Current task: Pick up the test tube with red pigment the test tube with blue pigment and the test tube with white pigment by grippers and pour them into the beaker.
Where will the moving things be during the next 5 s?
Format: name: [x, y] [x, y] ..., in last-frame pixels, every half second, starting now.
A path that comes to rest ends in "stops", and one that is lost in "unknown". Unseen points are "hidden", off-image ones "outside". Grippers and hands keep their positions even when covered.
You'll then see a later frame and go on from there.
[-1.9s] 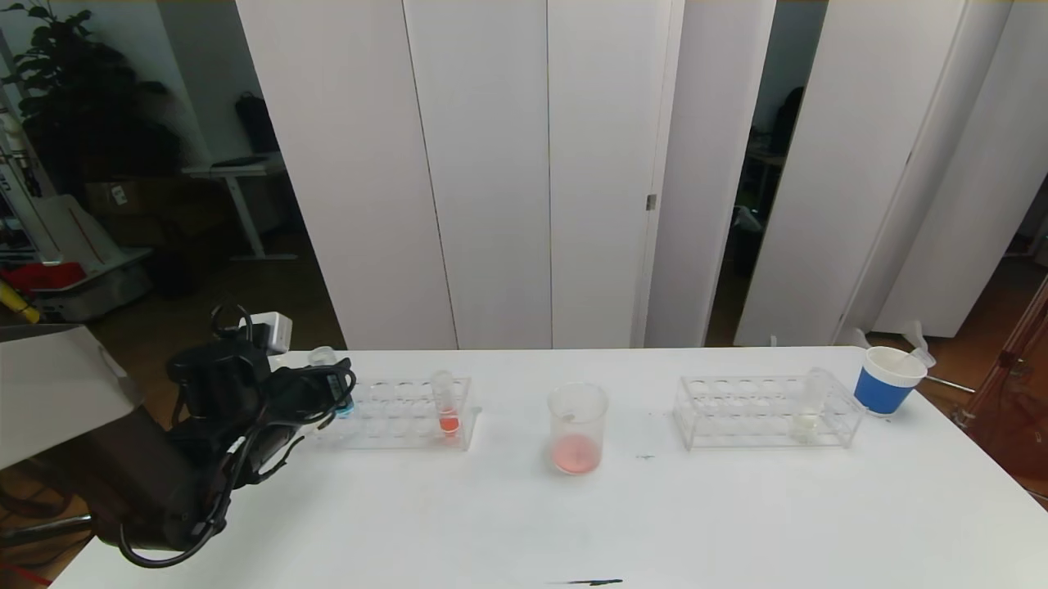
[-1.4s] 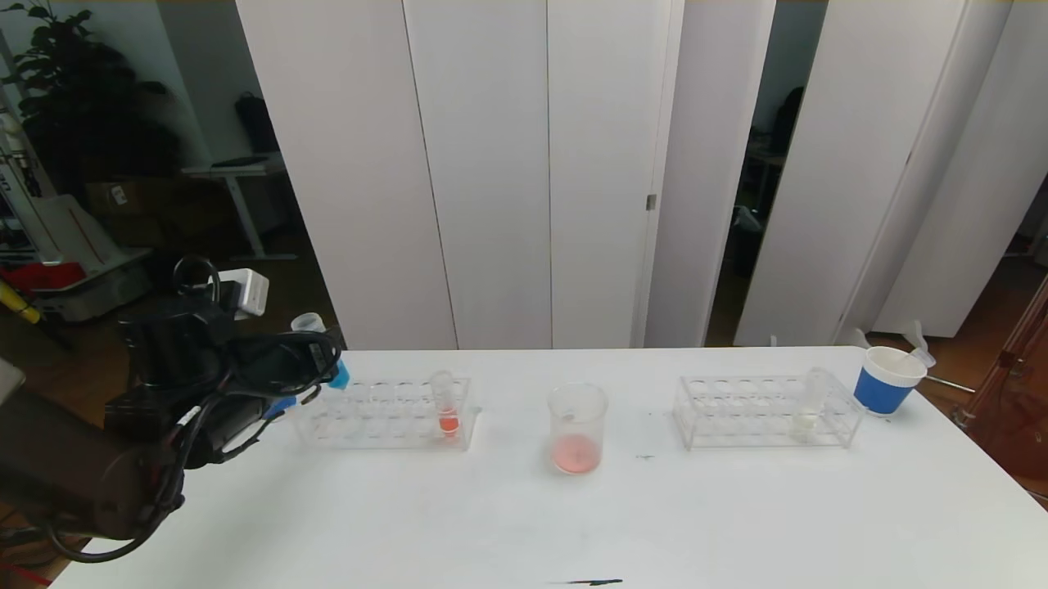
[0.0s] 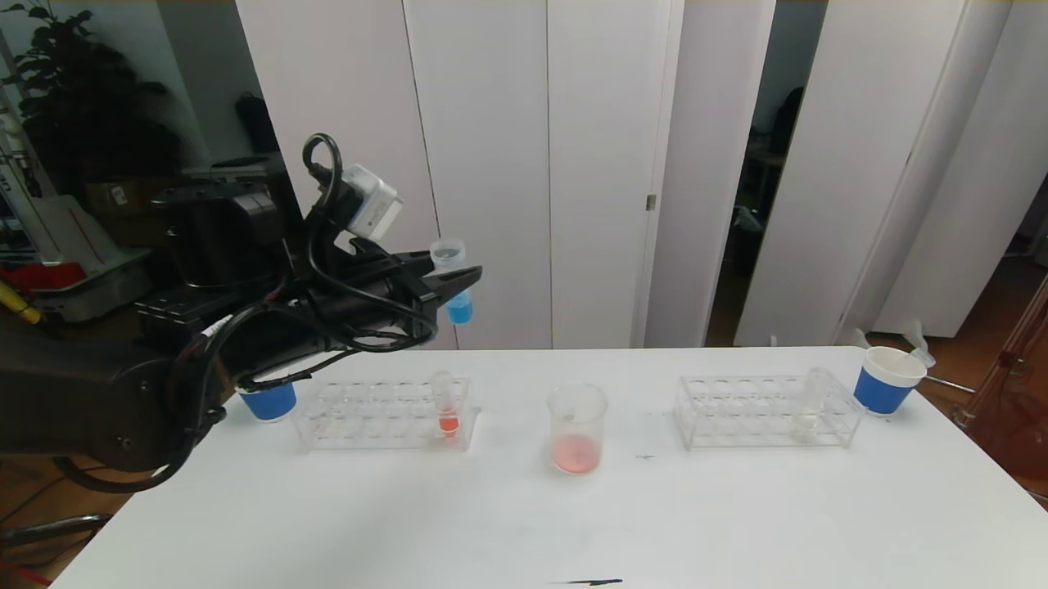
test tube with blue pigment: [455, 281] [519, 306] [560, 330] [563, 331] [558, 324] [550, 318] [549, 315] [549, 313] [549, 313] [550, 307] [547, 301]
robot's left gripper: [459, 262] [530, 293] [573, 320] [574, 320] [566, 316] [556, 310] [555, 311] [555, 309] [556, 310] [556, 305] [554, 299]

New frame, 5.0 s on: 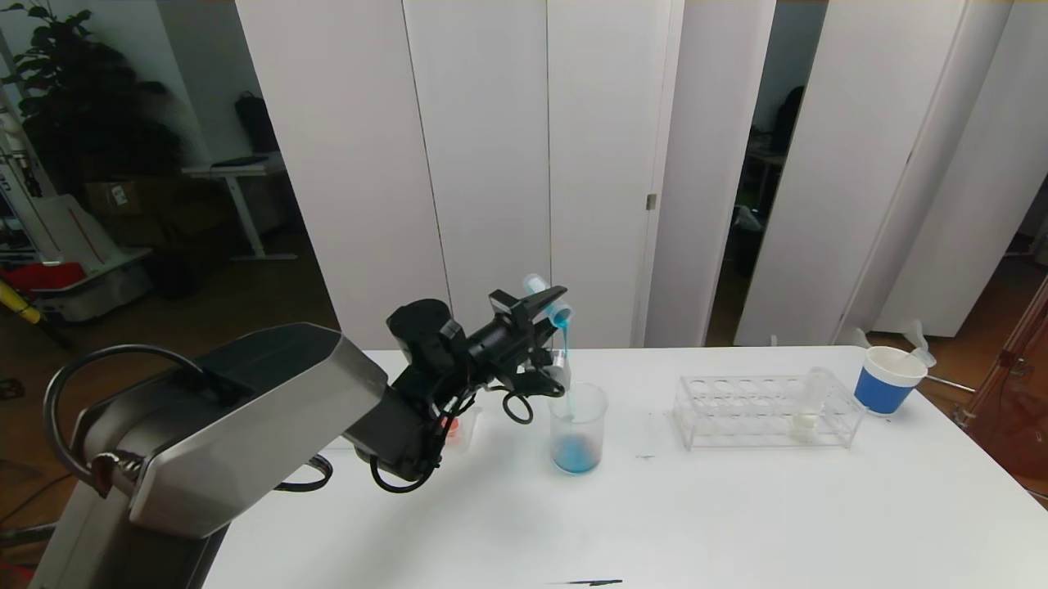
test tube with blue pigment: [547, 301] [548, 301] [549, 300] [536, 307] hidden hidden hidden [326, 320] [301, 330] [277, 341] [264, 353]
robot's left gripper: [554, 299] [554, 299] [554, 299] [543, 303] [507, 286] [471, 305] [429, 348] [300, 281] [235, 249] [237, 285] [247, 326]

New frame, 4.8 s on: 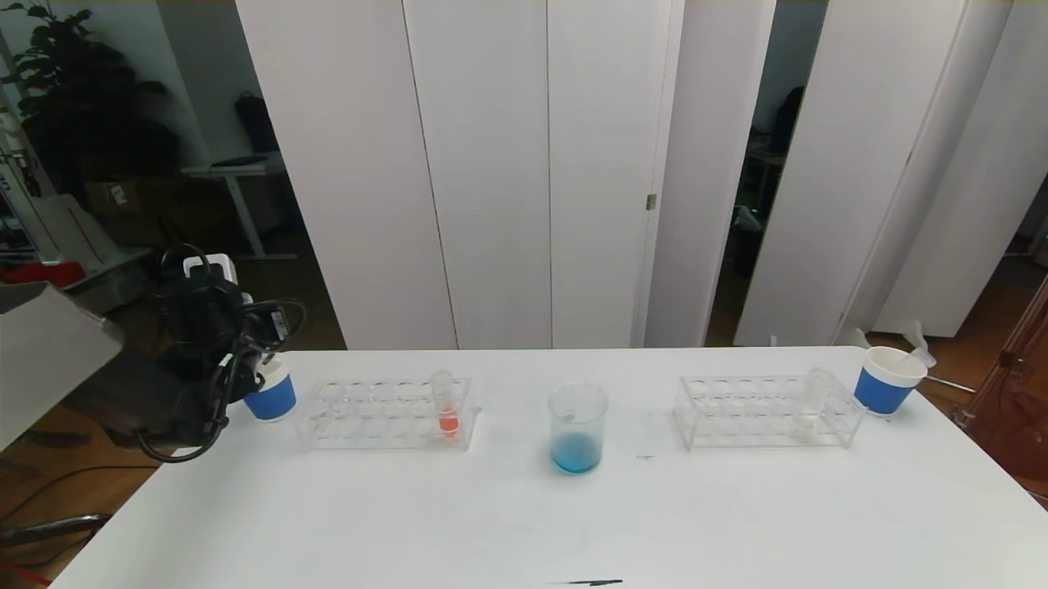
test tube with blue pigment: [262, 347] [267, 362] [272, 375] stops
robot's left gripper: [246, 313] [253, 341] [254, 347] [250, 336] [258, 319] [266, 299] [229, 293] [116, 353] outside outside outside

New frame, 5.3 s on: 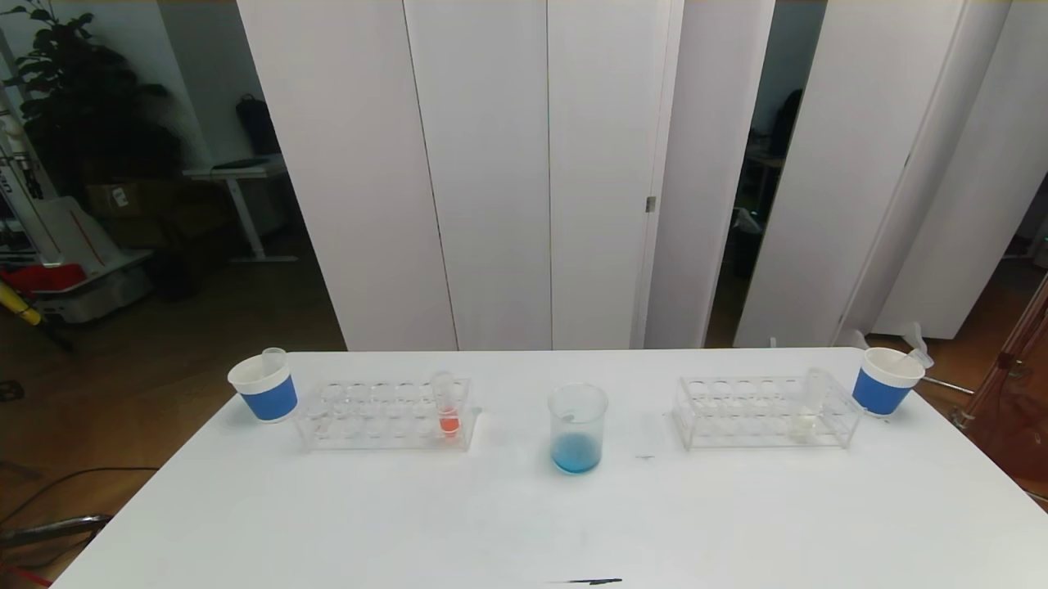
robot's left gripper: outside outside outside outside outside outside outside outside outside outside [99, 315]

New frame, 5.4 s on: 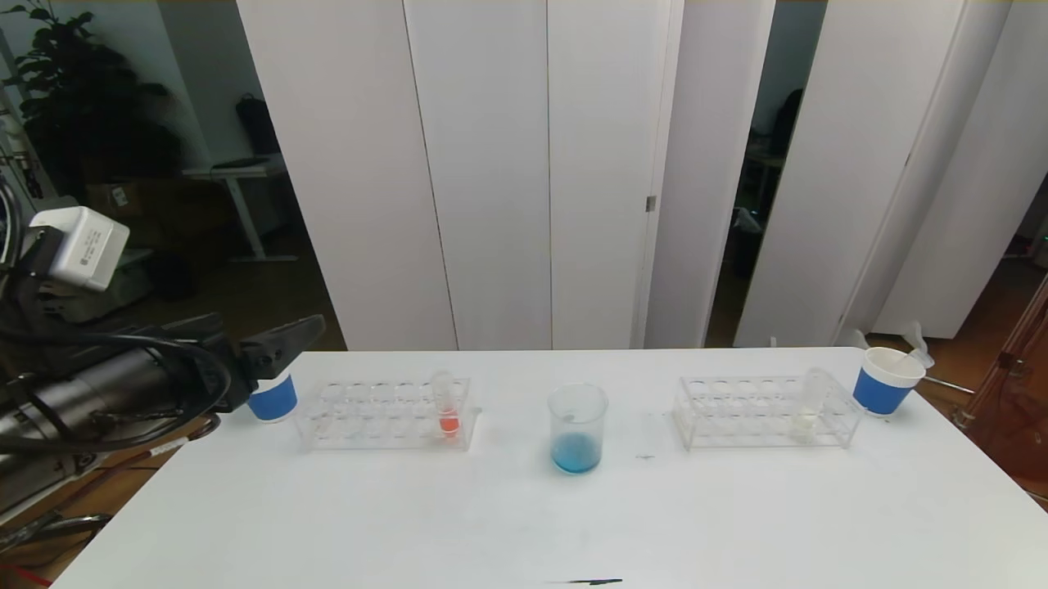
test tube with red pigment: [445, 406] [445, 406] [445, 406] [445, 406] [445, 406] [445, 406] [443, 406] [440, 406] [436, 402] [426, 383] [421, 351]
robot's left gripper: [261, 321] [367, 372] [391, 389] [412, 395] [423, 384] [426, 387] [430, 386] [429, 387] [429, 382] [425, 361] [417, 327]

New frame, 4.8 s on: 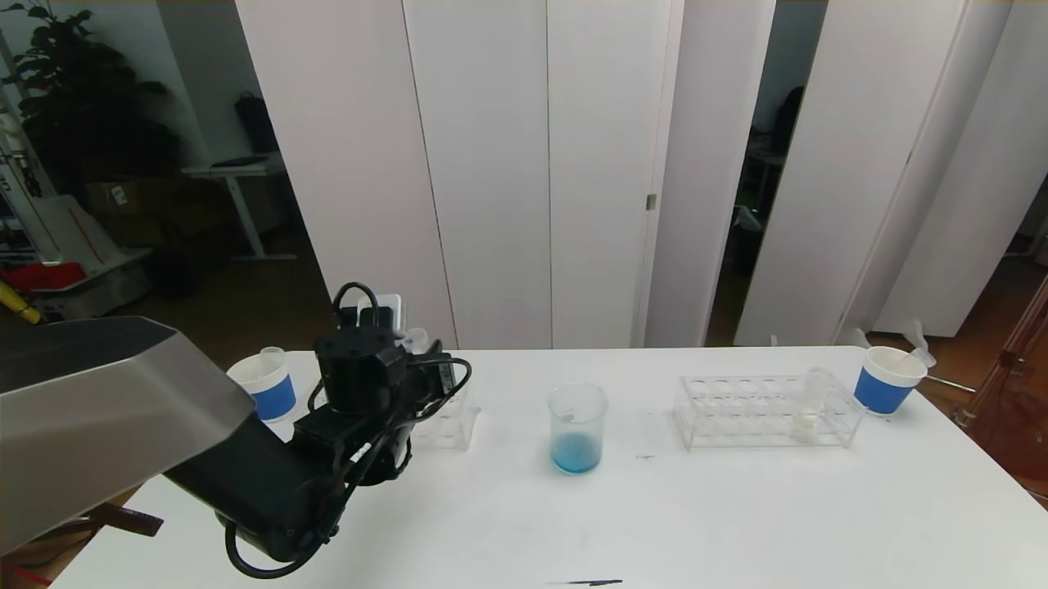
test tube with red pigment: [421, 366] [429, 330] [472, 301] [515, 292] [539, 312] [545, 329] [545, 336] [545, 336] [547, 334] stops
robot's left gripper: [420, 344] [423, 299] [464, 263] [530, 265] [565, 304] [557, 318] [558, 327] stops

